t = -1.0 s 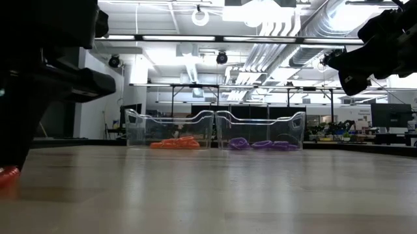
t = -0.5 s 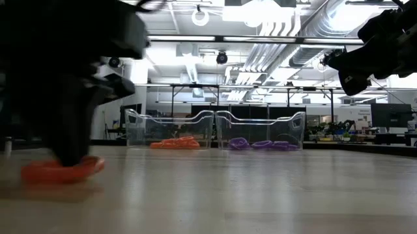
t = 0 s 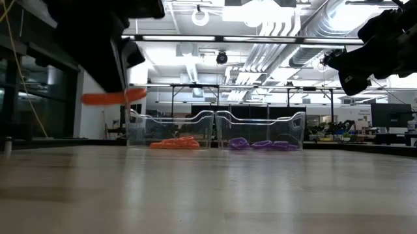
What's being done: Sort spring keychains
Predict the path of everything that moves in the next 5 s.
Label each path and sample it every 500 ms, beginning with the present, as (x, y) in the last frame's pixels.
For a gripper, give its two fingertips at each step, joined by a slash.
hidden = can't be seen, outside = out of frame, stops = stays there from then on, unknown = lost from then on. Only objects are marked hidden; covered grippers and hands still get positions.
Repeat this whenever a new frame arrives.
orange spring keychain: (114, 97) (169, 79) (179, 85) (177, 96) (170, 126) (166, 139) stops
robot's left gripper: (125, 91)/(125, 91) (170, 72)/(170, 72) (198, 86)/(198, 86) (176, 97)/(176, 97) (162, 104)/(165, 104) (168, 102)/(175, 101) (185, 83)/(185, 83) (143, 46)/(143, 46) (110, 32)/(110, 32) (96, 29)/(96, 29) (101, 53)/(101, 53)

